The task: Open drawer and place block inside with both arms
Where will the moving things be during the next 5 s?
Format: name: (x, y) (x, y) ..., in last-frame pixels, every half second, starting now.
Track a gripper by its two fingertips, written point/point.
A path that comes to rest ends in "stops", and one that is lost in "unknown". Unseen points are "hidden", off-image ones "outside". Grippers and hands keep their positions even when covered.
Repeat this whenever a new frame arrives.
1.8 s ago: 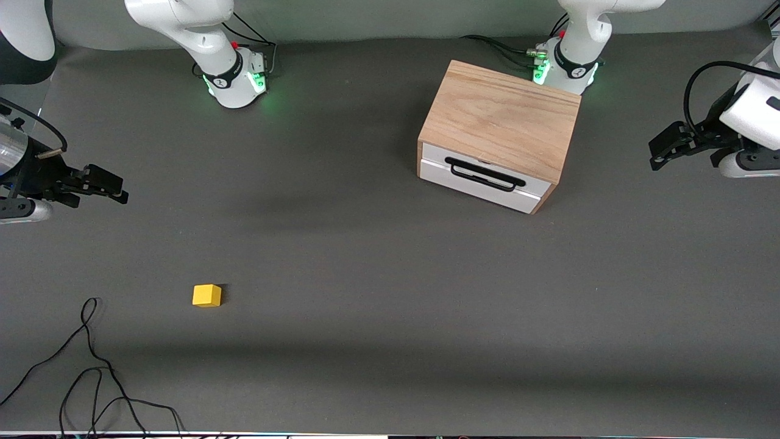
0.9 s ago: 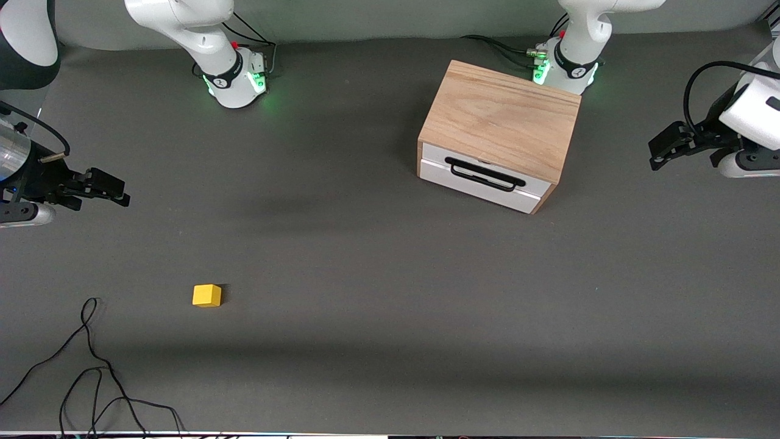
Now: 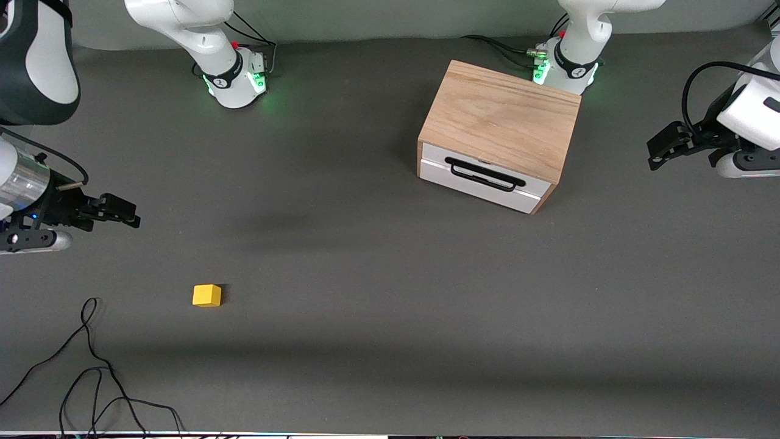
robot's left gripper: (654, 165)/(710, 162) (637, 160)/(690, 159) (622, 163)/(672, 162) (605, 179)/(650, 165) (545, 188)/(579, 159) (531, 204)/(554, 170) (490, 216)/(510, 184) (487, 209)/(507, 179) (482, 204)/(499, 179) (482, 196)/(492, 182) (483, 195)/(487, 190)
robot's right gripper: (94, 227)/(137, 224) (111, 249)/(152, 247) (125, 261)/(164, 259) (153, 285)/(188, 284) (173, 301)/(207, 299) (181, 303)/(213, 301) (183, 302)/(215, 301) (187, 301)/(219, 300) stops

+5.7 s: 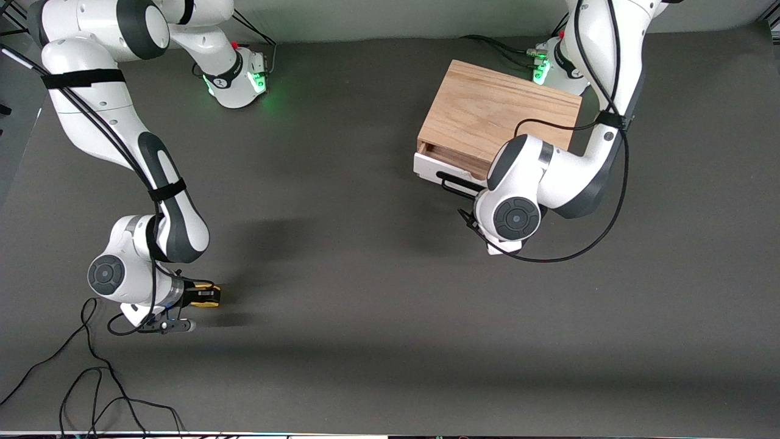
yellow block: (207, 295) (207, 297) (209, 297) (220, 281) (232, 266) (268, 244) (359, 205) (428, 179) (442, 179) (446, 179) (449, 178)
robot's left gripper: (480, 204)/(483, 199) (477, 212)/(481, 207) (476, 217)/(479, 212) (470, 258)/(483, 238) (479, 257)/(505, 226) (525, 199)/(566, 175) (599, 161)/(652, 156) (621, 172)/(676, 173) (632, 175)/(687, 175) (640, 164)/(696, 163) (647, 159)/(704, 157)
robot's right gripper: (197, 300)/(215, 299) (197, 301)/(215, 300) (200, 304)/(218, 303) (194, 305)/(214, 303) (188, 284)/(211, 284) (260, 245)/(283, 250) (353, 196)/(376, 204) (422, 172)/(443, 178) (434, 177)/(454, 183) stops

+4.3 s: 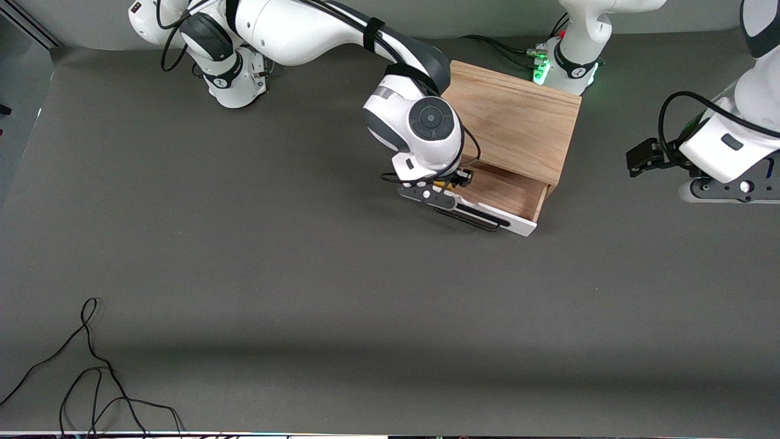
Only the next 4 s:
robot's left gripper: (634, 172)/(689, 172) (647, 159)/(703, 157) stops
robot's right gripper: (433, 178)/(453, 184) (437, 177)/(456, 182) (440, 175)/(459, 181) (433, 173)/(466, 182) (418, 173)/(456, 183) (322, 202)/(365, 211) (157, 224)/(199, 231) (84, 212)/(128, 210) (102, 213)/(146, 212)

